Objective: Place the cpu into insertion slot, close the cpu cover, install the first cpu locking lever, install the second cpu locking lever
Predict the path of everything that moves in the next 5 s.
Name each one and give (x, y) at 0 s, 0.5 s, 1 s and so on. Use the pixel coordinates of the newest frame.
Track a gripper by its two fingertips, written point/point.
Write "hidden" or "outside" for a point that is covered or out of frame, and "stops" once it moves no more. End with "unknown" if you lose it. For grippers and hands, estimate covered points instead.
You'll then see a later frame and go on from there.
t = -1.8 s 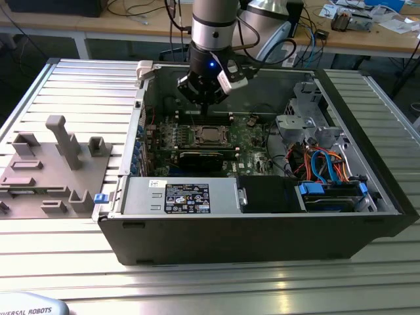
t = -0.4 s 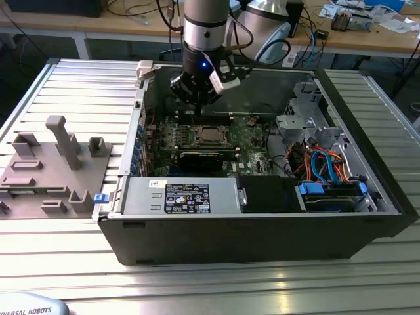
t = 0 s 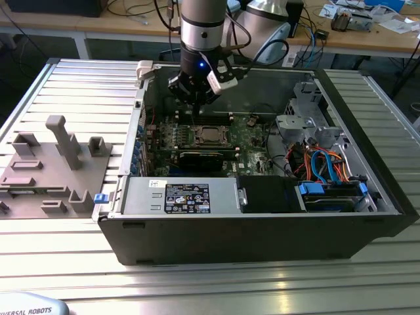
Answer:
gripper: (196, 115)/(196, 115) (194, 115)/(194, 115) (192, 115)/(192, 115) (190, 115)/(190, 115) (188, 116)/(188, 116) (186, 116)/(186, 116) (176, 117)/(176, 117) (175, 117)/(175, 117) (178, 117)/(178, 117) (179, 116)/(179, 116) (179, 113)/(179, 113)

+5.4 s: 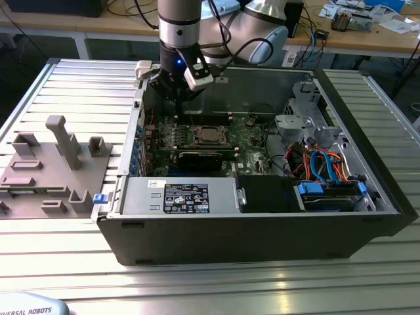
thin metal cpu locking lever: (191, 117) (191, 117) (191, 117) (191, 117) (191, 117) (192, 117) (193, 116) (194, 116) (197, 117) (206, 118) (208, 119)
gripper: (179, 111)/(179, 111) (179, 109)/(179, 109) (180, 108)/(179, 108) (183, 108)/(183, 108) (186, 108)/(186, 108) (188, 108)/(187, 108) (189, 108)/(189, 108) (190, 108)/(190, 108) (192, 108)/(192, 108) (194, 108)/(194, 108) (196, 108)/(195, 108)

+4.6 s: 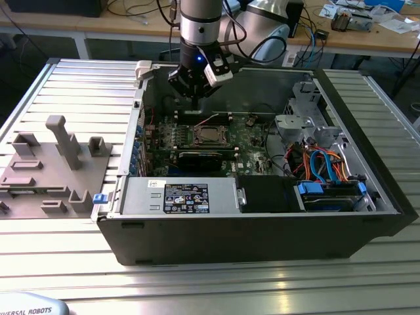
gripper: (194, 108)/(194, 108) (196, 108)/(196, 108) (198, 108)/(198, 108) (200, 108)/(200, 108) (202, 108)/(202, 108) (204, 108)/(204, 108) stops

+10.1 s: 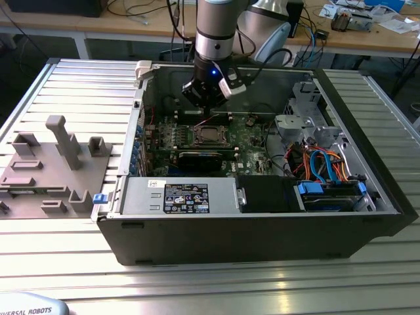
gripper: (205, 117)/(205, 117) (205, 118)/(205, 118) (205, 117)/(205, 117) (205, 118)/(205, 118) (207, 119)/(207, 119) (209, 119)/(208, 119) (209, 121)/(209, 121) (210, 122)/(210, 122) stops

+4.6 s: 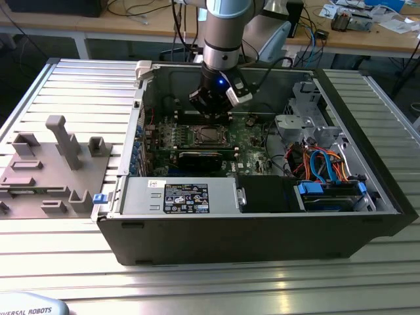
gripper: (211, 124)/(211, 124) (211, 124)/(211, 124) (213, 124)/(212, 124) (215, 124)/(215, 124) (216, 124)/(215, 124) (216, 124)/(216, 124) (217, 124)/(216, 124) (217, 121)/(217, 121) (217, 123)/(217, 123) (218, 126)/(217, 126) (218, 131)/(218, 131)

